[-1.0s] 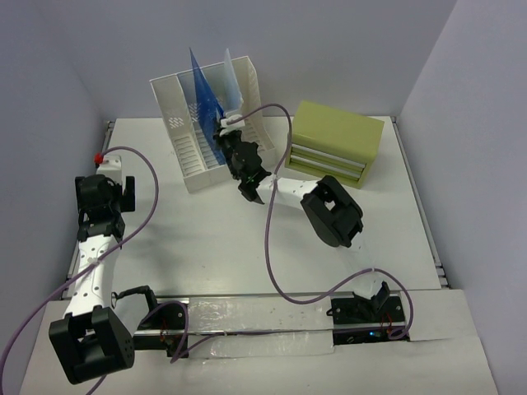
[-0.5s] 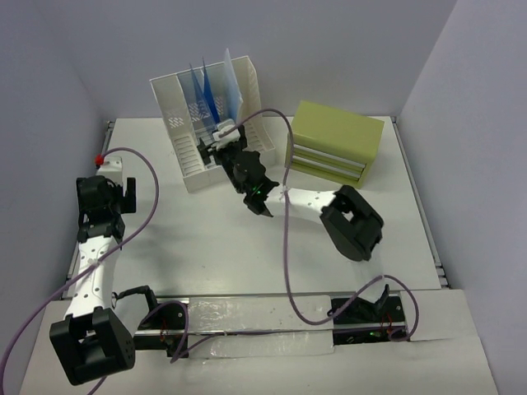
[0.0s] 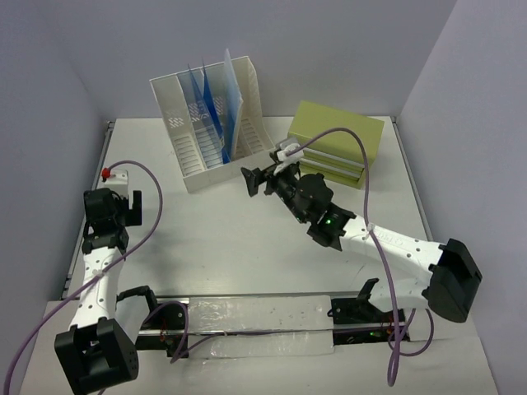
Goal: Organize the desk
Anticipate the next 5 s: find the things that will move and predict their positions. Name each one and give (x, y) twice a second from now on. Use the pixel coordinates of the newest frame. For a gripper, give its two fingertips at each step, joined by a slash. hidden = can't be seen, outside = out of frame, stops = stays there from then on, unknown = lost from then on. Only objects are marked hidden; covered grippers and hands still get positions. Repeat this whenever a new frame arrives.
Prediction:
robot's left gripper: (100, 210)/(131, 210) (110, 225)/(140, 225) (112, 227)/(141, 227) stops
robot's right gripper: (243, 168)/(269, 154) (301, 205)/(326, 208) (322, 209)/(346, 219) (295, 204)/(314, 203) (202, 147)/(227, 134) (199, 122)/(213, 117) (199, 124)/(210, 120) (202, 138)/(224, 128) (204, 135)/(230, 123) (208, 137)/(228, 129) (212, 127)/(213, 127)

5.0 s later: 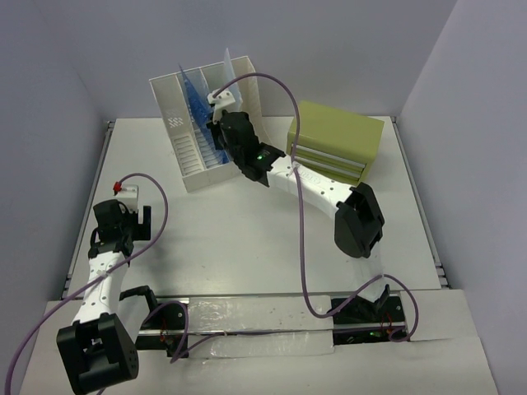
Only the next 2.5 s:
robot's right gripper: (212, 127)/(213, 127) (211, 118)/(211, 118) (209, 121)/(209, 121) (201, 134)/(218, 127) (222, 146)/(250, 134) (328, 187)/(353, 197)

